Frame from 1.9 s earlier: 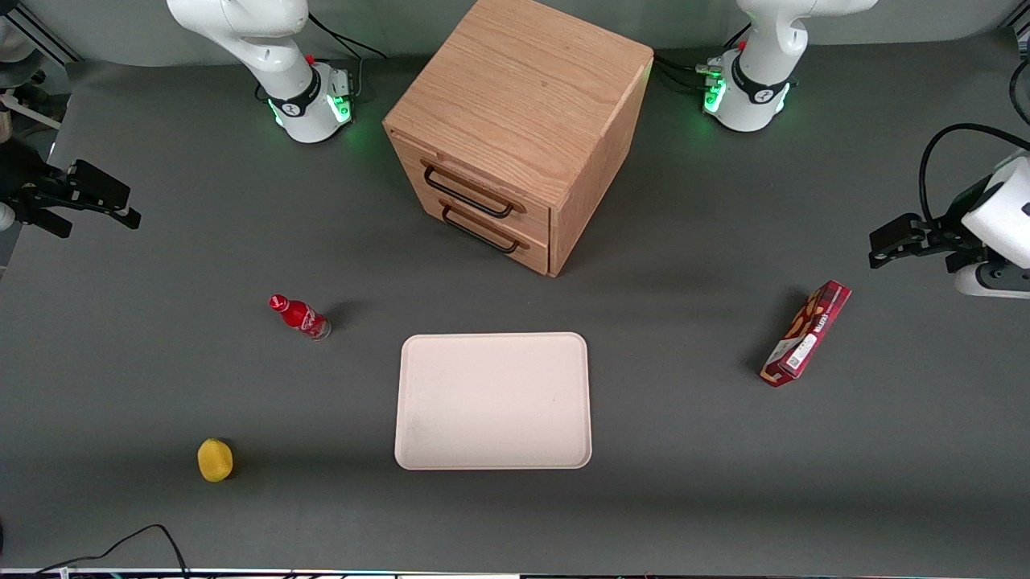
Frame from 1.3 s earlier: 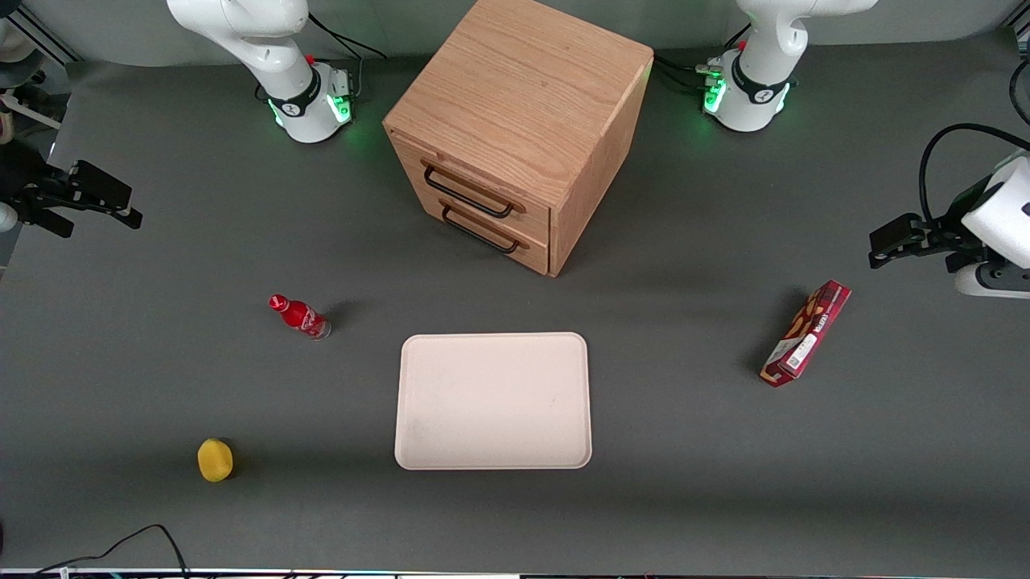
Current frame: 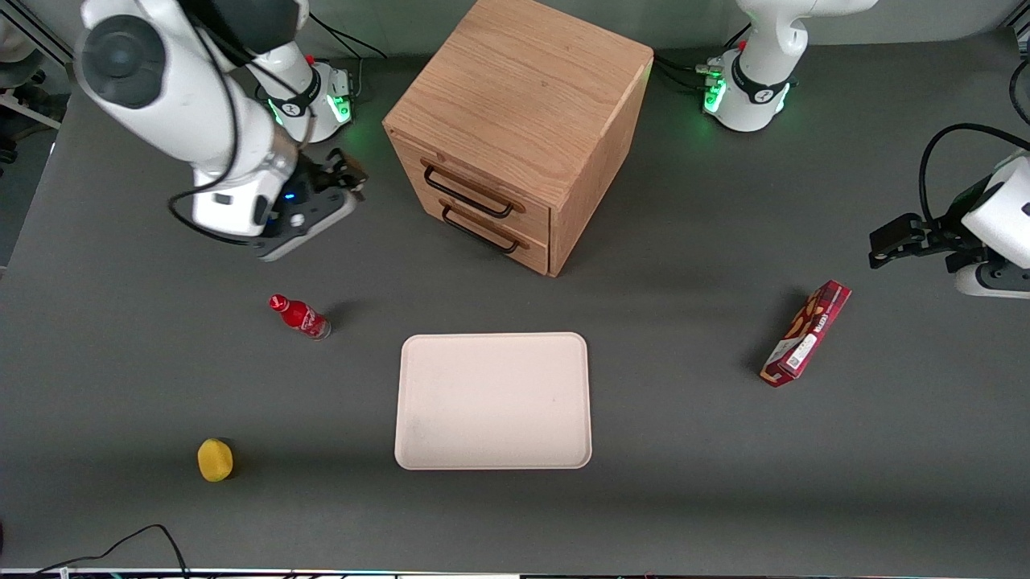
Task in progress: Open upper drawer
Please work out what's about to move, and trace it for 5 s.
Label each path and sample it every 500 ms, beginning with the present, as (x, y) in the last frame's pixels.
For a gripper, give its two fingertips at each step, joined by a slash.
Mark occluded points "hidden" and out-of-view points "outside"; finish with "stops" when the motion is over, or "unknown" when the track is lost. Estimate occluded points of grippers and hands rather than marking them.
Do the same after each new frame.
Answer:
wooden upper drawer with black handle: (504, 130) (504, 130) (504, 130) (504, 130) (504, 130) (504, 130) (504, 130) (504, 130) (502, 132) (495, 144) (492, 150)
gripper: (309, 229)/(359, 196) (385, 235)/(421, 192) (431, 229)/(463, 184) (441, 235)/(472, 192) (447, 240)/(477, 198) (450, 241)/(480, 200) (452, 243)/(481, 203) (451, 247)/(479, 207) (447, 249)/(475, 209) (437, 261)/(466, 220) (439, 269)/(468, 228)

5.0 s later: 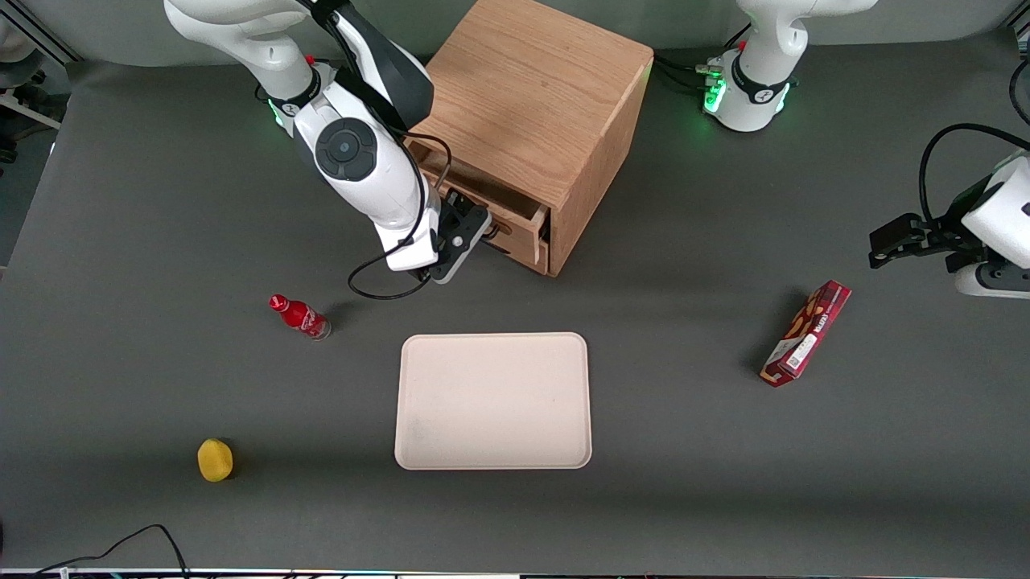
wooden upper drawer with black handle: (492, 150) (486, 159) (479, 172) (472, 183) (464, 195) (456, 208) (449, 221) (440, 236) stops
gripper: (438, 269)/(468, 228) (428, 279)/(457, 238) (415, 293)/(445, 253) (410, 304)/(440, 263) (395, 319)/(426, 278) (384, 331)/(416, 290) (371, 344)/(402, 302) (354, 357)/(385, 314) (352, 360)/(382, 317) (349, 357)/(379, 314) (351, 350)/(383, 306)

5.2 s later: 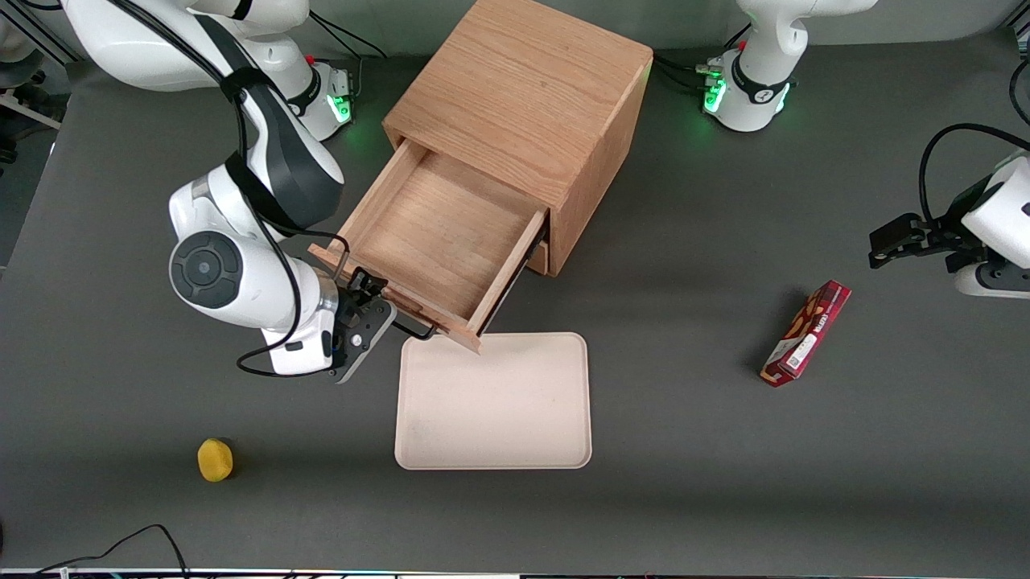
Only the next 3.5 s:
gripper: (348, 344)/(382, 300) (318, 322)/(356, 275) (199, 279)/(254, 235) (96, 222)/(157, 194) (65, 220)/(128, 198) (87, 210)/(150, 193) (116, 246)/(176, 230) (133, 246)/(190, 233)

